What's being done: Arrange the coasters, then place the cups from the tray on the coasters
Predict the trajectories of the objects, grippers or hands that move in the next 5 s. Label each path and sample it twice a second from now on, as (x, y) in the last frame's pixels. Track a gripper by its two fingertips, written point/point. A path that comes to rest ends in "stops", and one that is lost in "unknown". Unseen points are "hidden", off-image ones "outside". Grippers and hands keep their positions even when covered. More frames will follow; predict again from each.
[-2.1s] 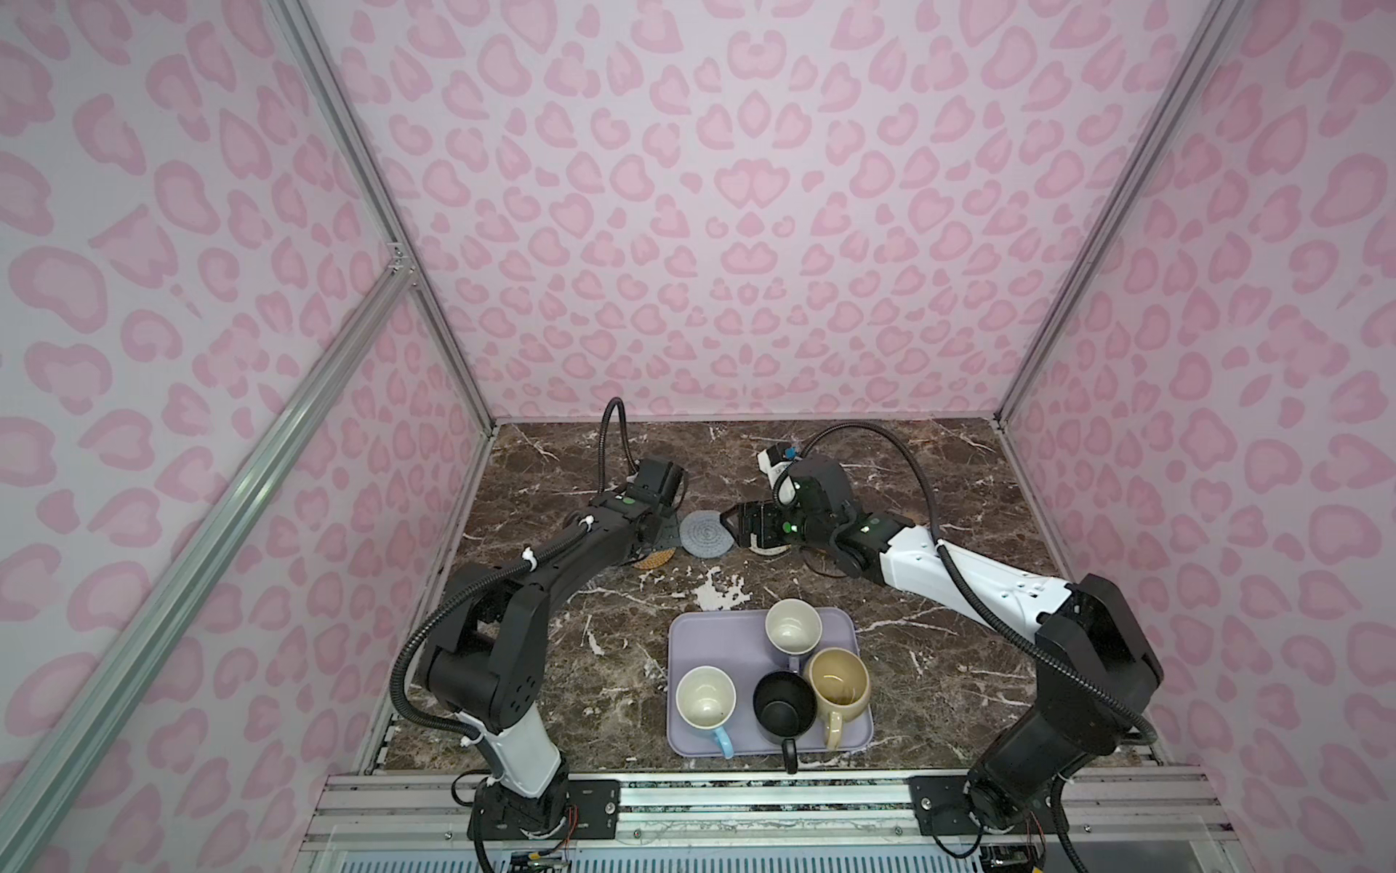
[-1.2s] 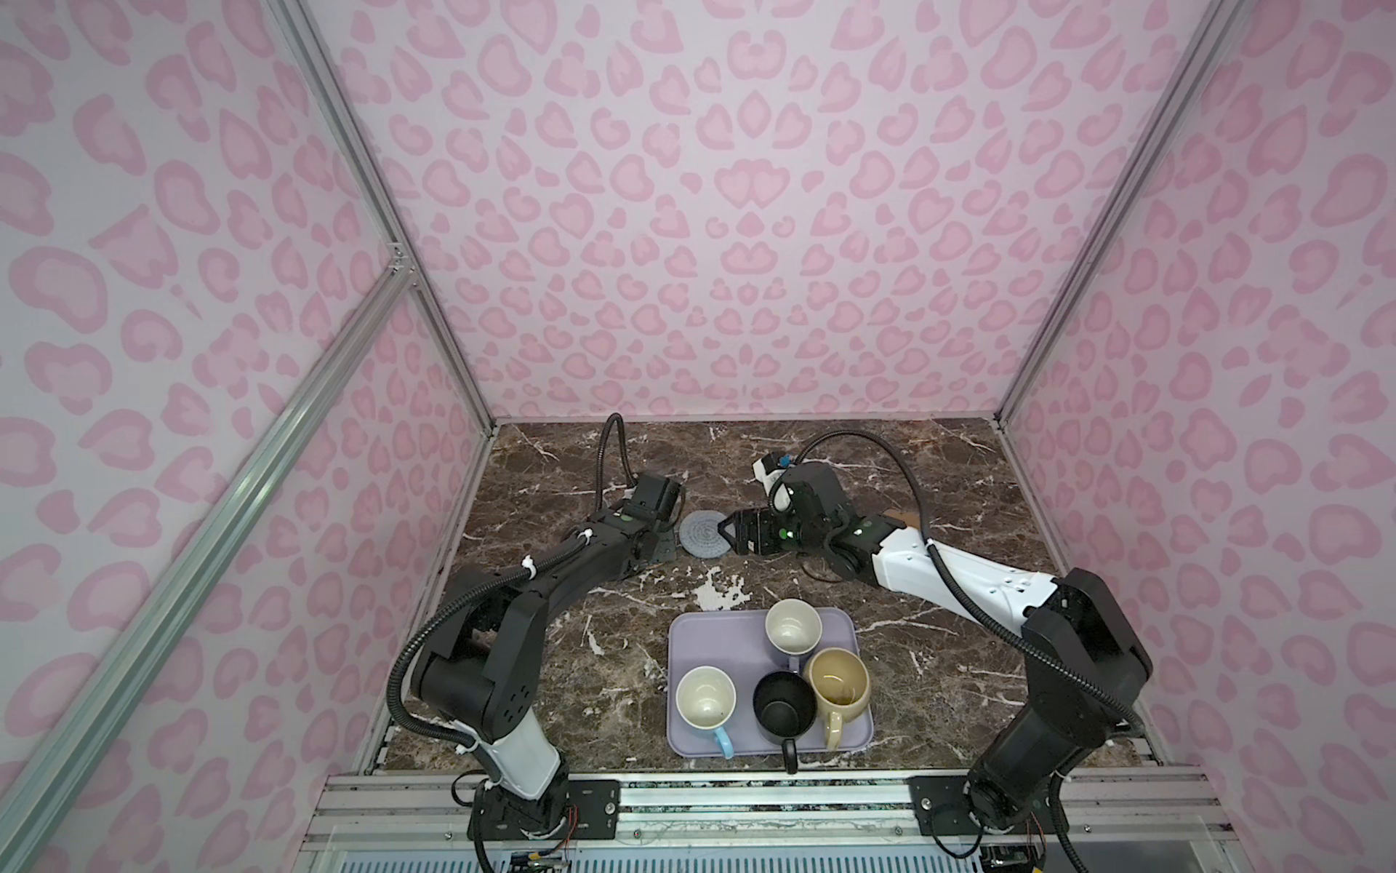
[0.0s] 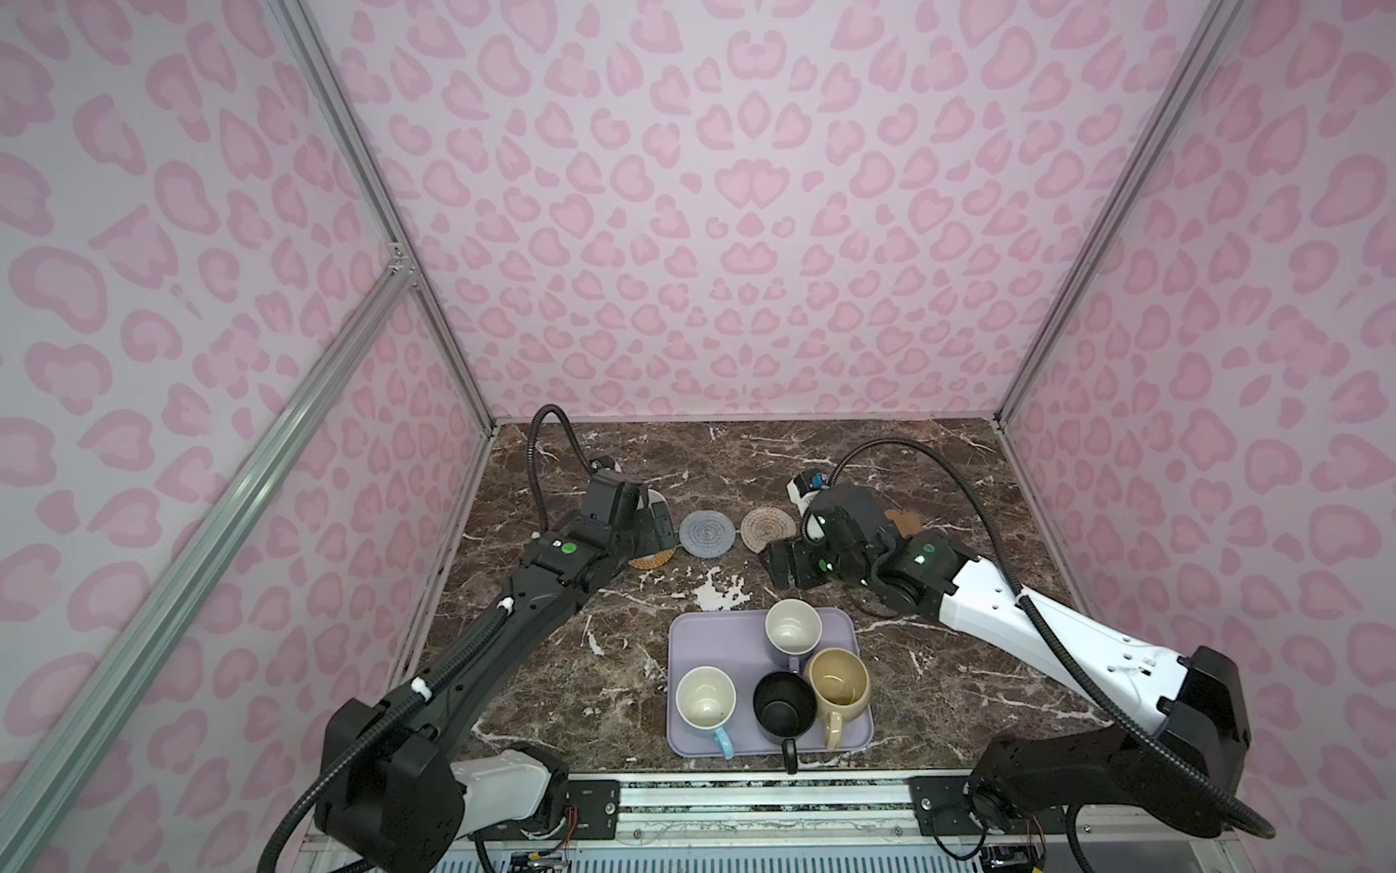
lavender mug with white interior: (792, 631) (792, 631) (787, 627) (778, 619) (775, 612) (777, 608) (780, 602) (786, 586) (787, 573) (784, 552) (767, 527)
robot's left gripper: (612, 532)/(667, 519) (688, 573)/(742, 572) (690, 600)/(744, 598) (689, 605)/(742, 600) (695, 604)/(748, 599) (698, 605)/(750, 599) (710, 602)/(759, 595) (717, 598)/(764, 590) (714, 591)/(760, 583) (718, 572)/(760, 561) (693, 546)/(733, 531)
robot's right gripper: (760, 559)/(813, 542) (783, 635)/(838, 614) (771, 652)/(822, 630) (770, 648)/(806, 632) (779, 646)/(803, 636) (794, 644)/(798, 642) (793, 642)/(800, 639) (798, 625)/(805, 622) (801, 614)/(808, 611) (795, 591)/(803, 589) (778, 565)/(785, 563)

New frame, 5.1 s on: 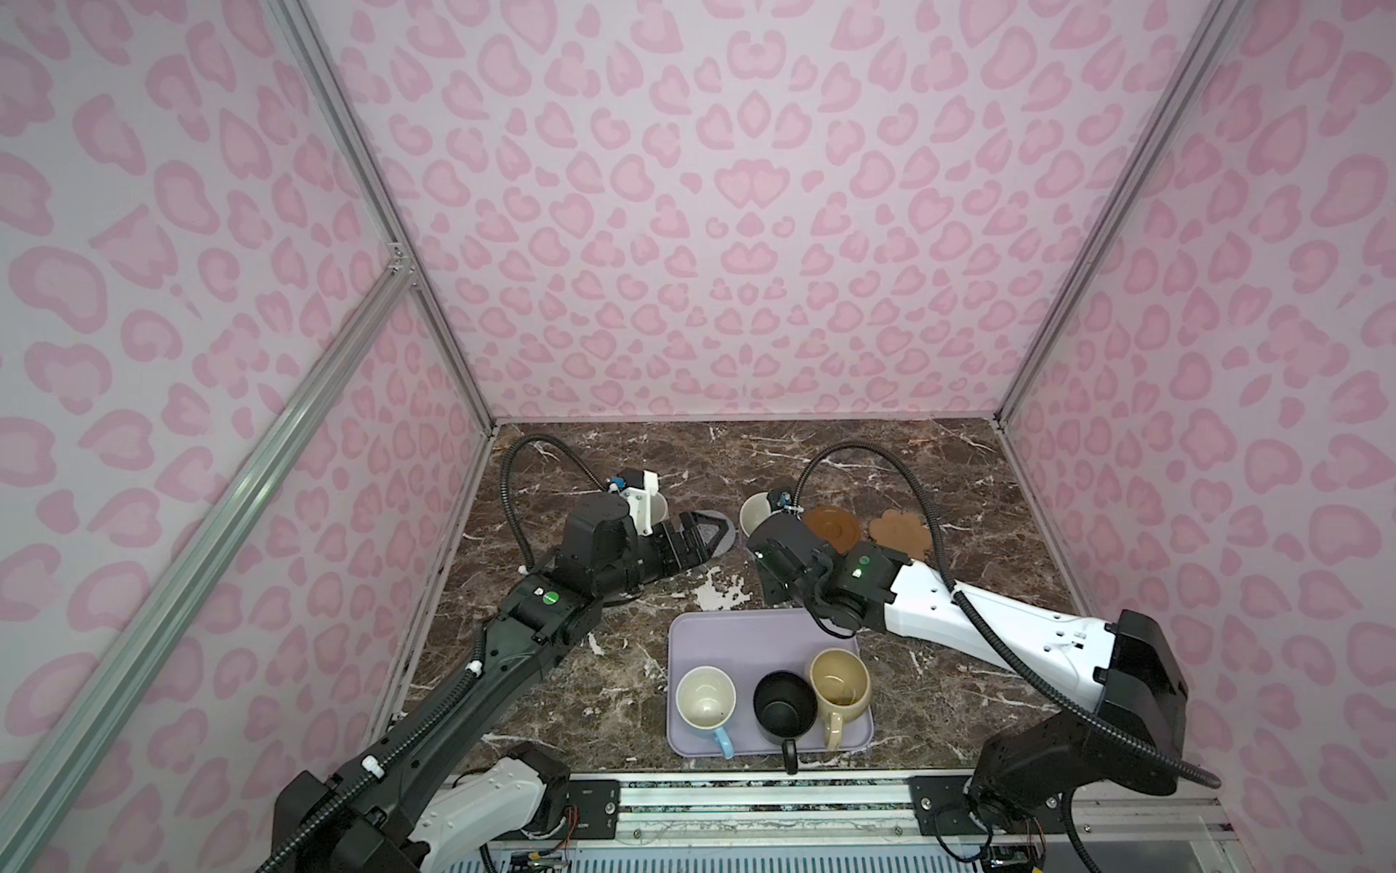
lavender mug with white interior: (763, 522) (735, 509) (719, 512) (707, 515) hidden hidden hidden (707, 517) stops
robot's left gripper: (688, 543)/(726, 526) (667, 534)/(705, 513) (654, 535)/(691, 510) (639, 540)/(678, 511) (638, 551)/(676, 522) (638, 555)/(676, 527) (633, 558)/(673, 530) (667, 589)/(715, 577) (658, 659)/(718, 659) (668, 699)/(729, 705) (668, 719)/(731, 727)
robot's right gripper: (773, 559)/(780, 557) (744, 540)/(751, 539) (720, 533)/(727, 532) (711, 535)/(718, 534) (711, 540)/(718, 539) (709, 540)/(716, 539) (684, 542)/(733, 536) (735, 555)/(790, 546) (784, 595)/(837, 579) (785, 615)/(835, 596) (786, 624)/(835, 605)

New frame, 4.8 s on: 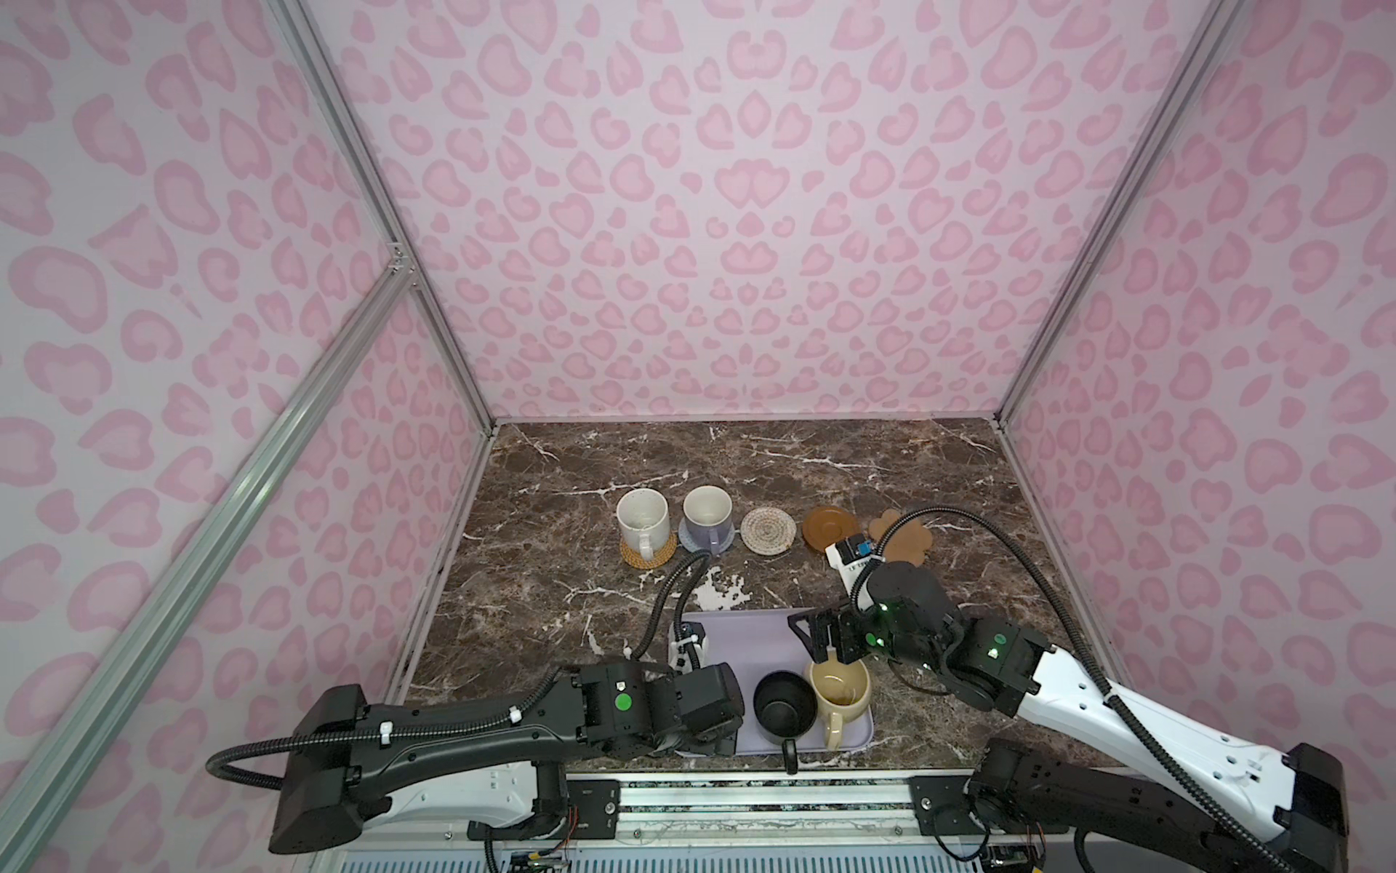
light blue mug with white interior: hidden (707, 701) (702, 690) (697, 672) (687, 644) (689, 587) hidden hidden hidden hidden hidden
robot's left gripper: (671, 714)/(733, 723) (670, 727)/(729, 735) (685, 731)/(714, 735) (692, 723)/(701, 724) (679, 689)/(689, 689) (683, 632)/(693, 632) (724, 573)/(733, 574) (759, 538)/(768, 538) stops
robot's right gripper: (789, 621)/(837, 601) (781, 628)/(829, 607) (774, 633)/(821, 610) (766, 633)/(812, 611) (744, 641)/(783, 617) (745, 596)/(789, 578) (783, 556)/(828, 555) (820, 542)/(866, 550) (828, 552)/(871, 561) stops

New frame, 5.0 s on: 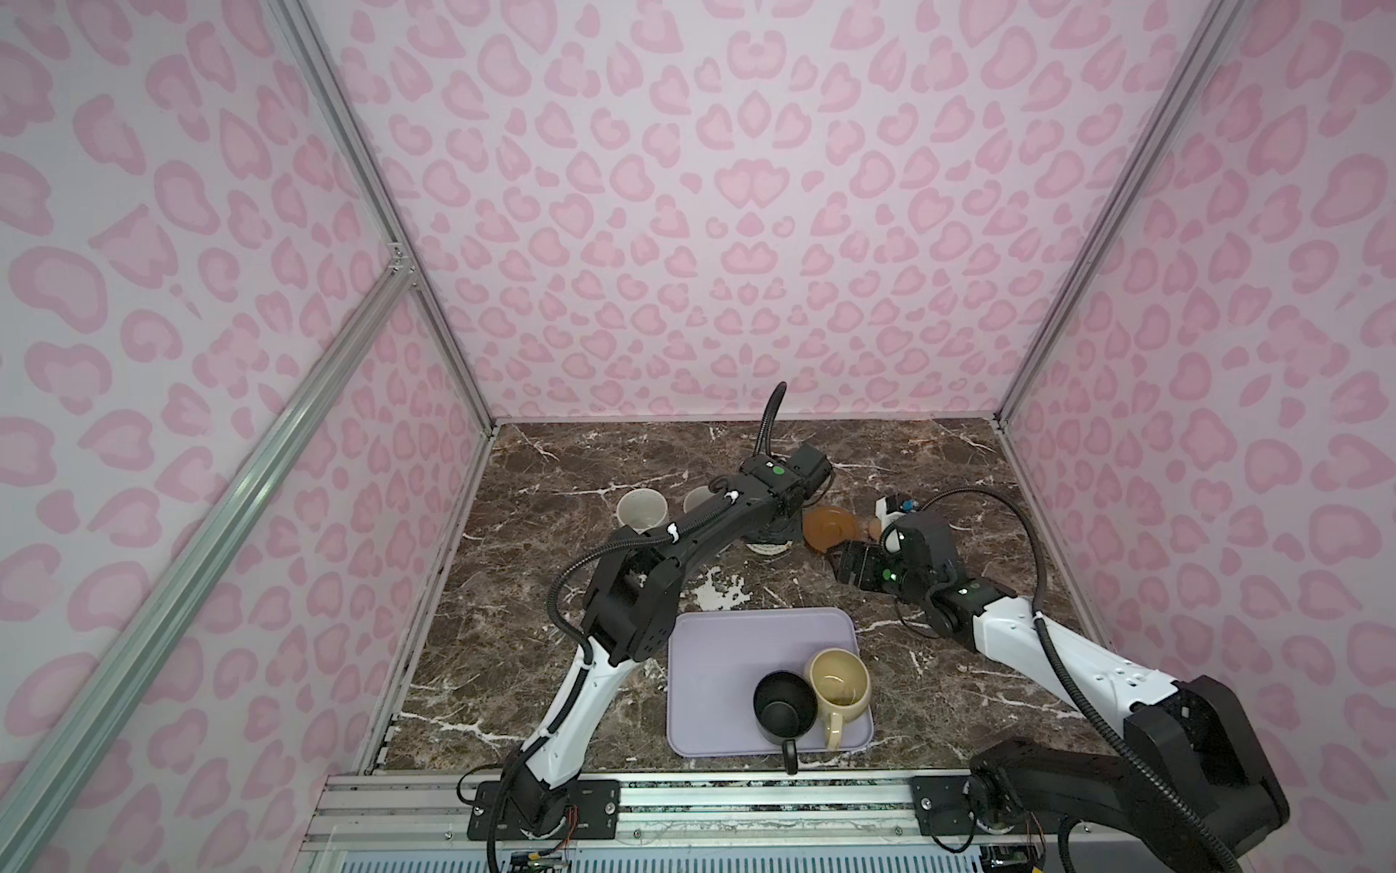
robot's left gripper: (764, 534)/(771, 534) (766, 535)/(773, 535) (774, 535)/(781, 535) (772, 539)/(780, 538) (750, 534)/(800, 532) (726, 525)/(783, 519) (664, 554)/(722, 549) (648, 587)/(704, 584) (657, 616)/(710, 612) (662, 622)/(714, 617) (666, 623)/(717, 616)
robot's right gripper: (827, 552)/(870, 560) (828, 555)/(869, 564) (828, 557)/(868, 567) (829, 557)/(868, 567) (826, 557)/(865, 566) (814, 555)/(862, 551) (805, 609)/(853, 583) (795, 681)/(839, 651) (785, 733)/(828, 700) (779, 753)/(814, 729) (779, 725)/(803, 714)

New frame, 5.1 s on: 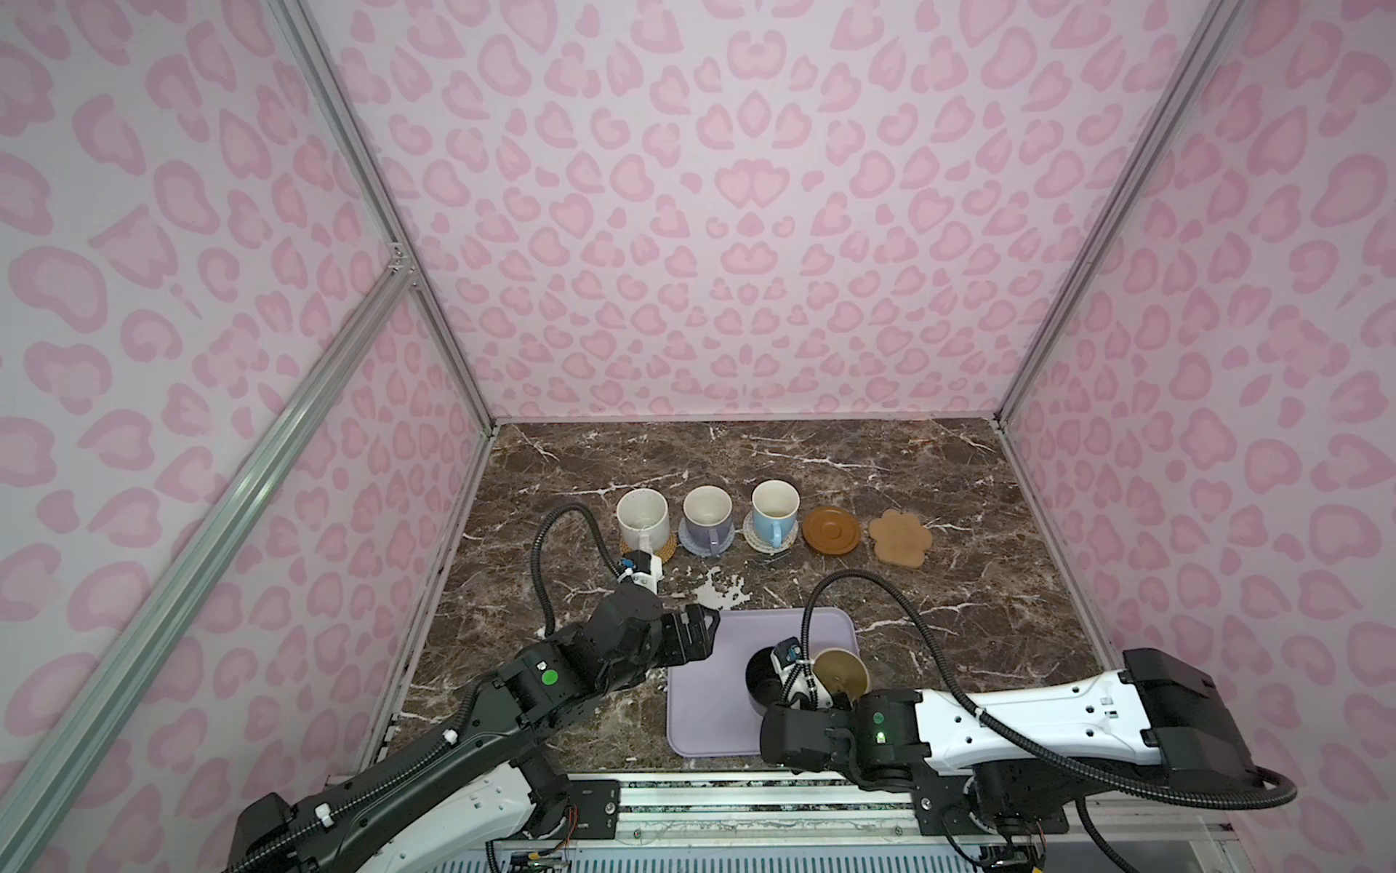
black mug: (777, 681) (770, 675) (764, 665) (762, 633) (770, 581) (800, 539) (830, 518) (852, 502) (847, 504) stops
robot's left gripper: (667, 624)/(718, 616) (669, 626)/(720, 617) (670, 627)/(721, 618) (670, 615)/(721, 605) (676, 589)/(725, 578) (701, 560)/(752, 553) (745, 526)/(798, 518) (770, 514)/(822, 504) stops
robot's right gripper: (779, 721)/(801, 711) (774, 720)/(788, 713) (773, 712)/(781, 708) (766, 680)/(775, 676) (769, 625)/(778, 622) (800, 579)/(810, 577) (842, 548)/(851, 547) (847, 534)/(855, 534) (838, 537)/(846, 537) stops

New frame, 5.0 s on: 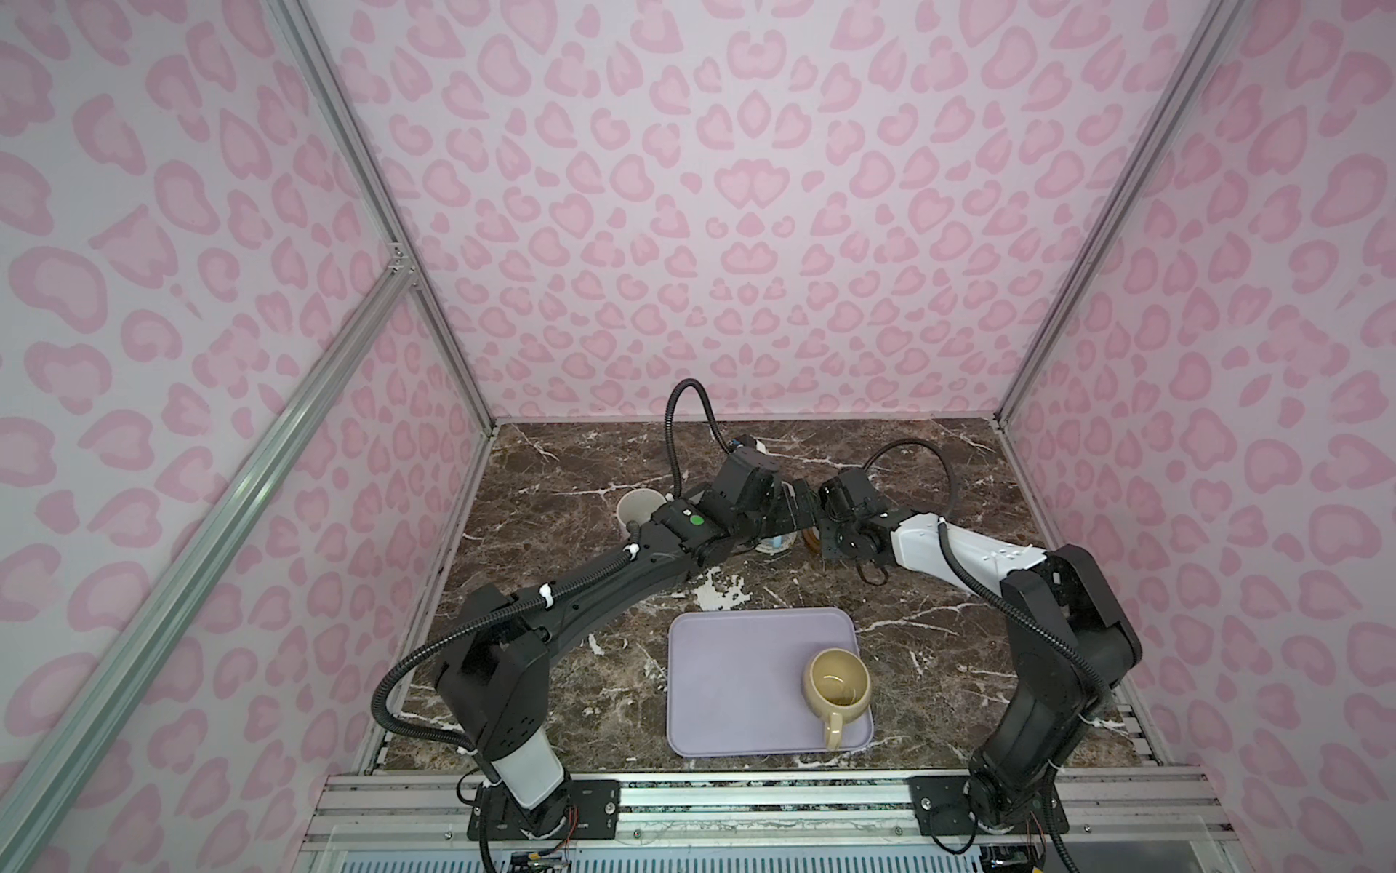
robot's left gripper: (770, 515)/(820, 500) (768, 518)/(818, 504) (765, 521)/(815, 507) (755, 522)/(805, 507) (736, 535)/(786, 521) (728, 575)/(776, 566) (735, 608)/(781, 605) (739, 643)/(787, 640) stops
robot's right gripper: (833, 540)/(840, 540) (831, 539)/(839, 539) (832, 541)/(841, 541) (824, 525)/(855, 526) (840, 526)/(899, 525) (857, 565)/(916, 561) (842, 615)/(899, 608) (842, 684)/(900, 673) (827, 716)/(882, 700) (812, 727)/(863, 708) (819, 719)/(850, 709)

